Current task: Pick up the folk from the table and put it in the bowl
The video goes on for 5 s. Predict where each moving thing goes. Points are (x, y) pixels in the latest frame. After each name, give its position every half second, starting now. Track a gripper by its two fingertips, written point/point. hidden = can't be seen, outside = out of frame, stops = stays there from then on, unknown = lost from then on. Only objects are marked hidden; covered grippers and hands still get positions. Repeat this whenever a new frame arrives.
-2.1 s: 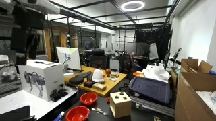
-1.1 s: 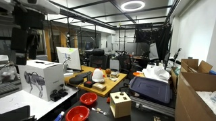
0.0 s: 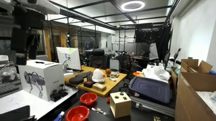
gripper: (24, 65)/(33, 59) (36, 62)/(42, 58) (62, 59)/(61, 56) (81, 59)/(76, 57) (92, 65)/(85, 62) (100, 73)/(93, 70) (106, 82)/(98, 77) (109, 88)/(101, 83) stops

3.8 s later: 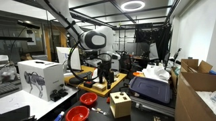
gripper: (109, 89)/(101, 83) (109, 89)/(101, 83) (109, 89)/(101, 83) (108, 93)/(101, 87) (108, 106)/(101, 98) (108, 114)/(102, 106) outside/(97, 115) outside/(91, 119) outside/(87, 120) outside outside

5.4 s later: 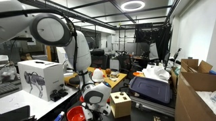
metal fork: hidden hidden hidden hidden hidden (89, 120) (83, 116) (78, 114) (72, 115) (69, 117) (70, 117)
gripper: outside outside outside outside (98, 120)/(97, 119) (95, 116)/(95, 115) (89, 112)/(88, 112) (83, 111)/(82, 111) (76, 113)/(75, 112) (71, 117)/(70, 117) (71, 116)/(70, 116)

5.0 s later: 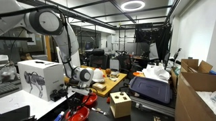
metal fork: (70, 117) (71, 118) (73, 118) (75, 118) stops
gripper: (71, 116)/(70, 116) (71, 116)/(70, 115) (72, 117)/(71, 117) (77, 116)/(72, 114) (85, 114)/(76, 110) (97, 107)/(89, 102) (102, 107)/(96, 101) (104, 107)/(98, 99) (103, 97)/(97, 91) (99, 91)/(93, 85) (99, 86)/(92, 80)

